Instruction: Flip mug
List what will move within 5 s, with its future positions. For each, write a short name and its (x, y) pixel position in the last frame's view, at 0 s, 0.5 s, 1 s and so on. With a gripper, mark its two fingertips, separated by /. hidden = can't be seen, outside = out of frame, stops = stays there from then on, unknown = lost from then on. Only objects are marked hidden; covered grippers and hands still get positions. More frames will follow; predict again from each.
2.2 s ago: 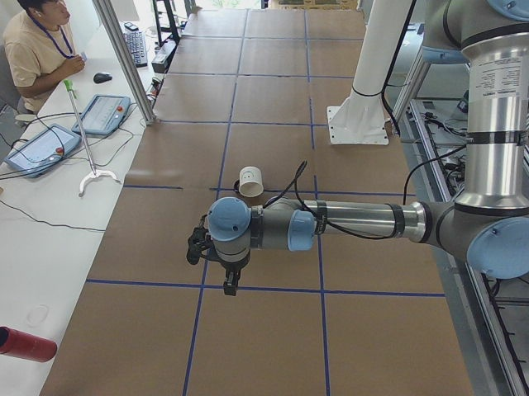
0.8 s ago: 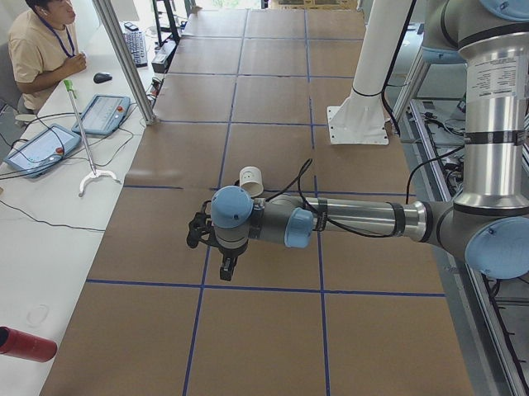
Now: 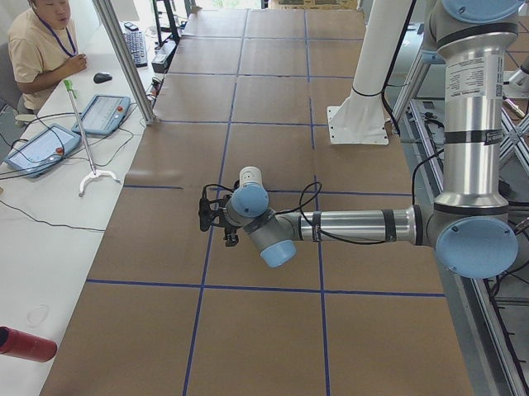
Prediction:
white mug with black handle: (250, 181) (250, 181) (250, 181) (250, 181) (250, 181) (250, 181) (250, 180) (250, 180) (249, 172) (247, 159) (241, 135)
robot's left gripper: (226, 238)/(225, 211) (233, 225)/(227, 200) (241, 201)/(238, 178) (247, 191)/(246, 169) (248, 188)/(248, 167) (244, 185)/(245, 164) (247, 182)/(248, 162) (249, 178)/(249, 163) (249, 168)/(249, 167) (246, 150)/(246, 149) (234, 125)/(234, 124)

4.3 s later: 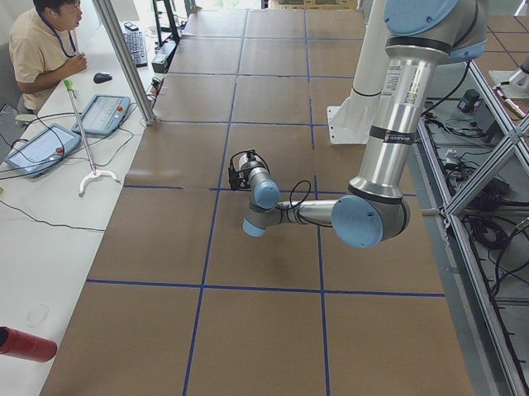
white mug with black handle: (249, 167) (243, 144) (237, 120) (242, 115) (249, 114) (251, 113) (253, 112) (254, 114) stops
robot's left gripper: (248, 158)/(248, 157) (240, 135)/(240, 134) (228, 111)/(228, 110) (236, 107)/(236, 106) (243, 111)/(243, 110) (246, 105)/(245, 105) (251, 108)/(250, 108) (253, 111)/(253, 111) (254, 113)/(252, 110) (255, 113)/(250, 102) (250, 103)/(245, 91)

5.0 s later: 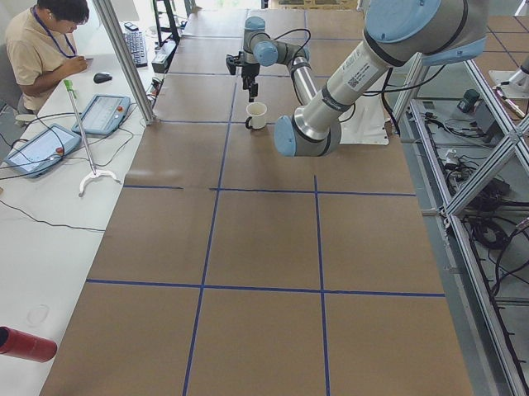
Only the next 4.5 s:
robot's left gripper: (250, 103)/(245, 91) (236, 113)/(232, 99) (214, 147)/(217, 132) (220, 221)/(229, 199) (236, 294)/(245, 265) (240, 305)/(245, 272) (252, 307)/(253, 274) (252, 305)/(254, 272) (241, 297)/(246, 265) (240, 287)/(247, 257)

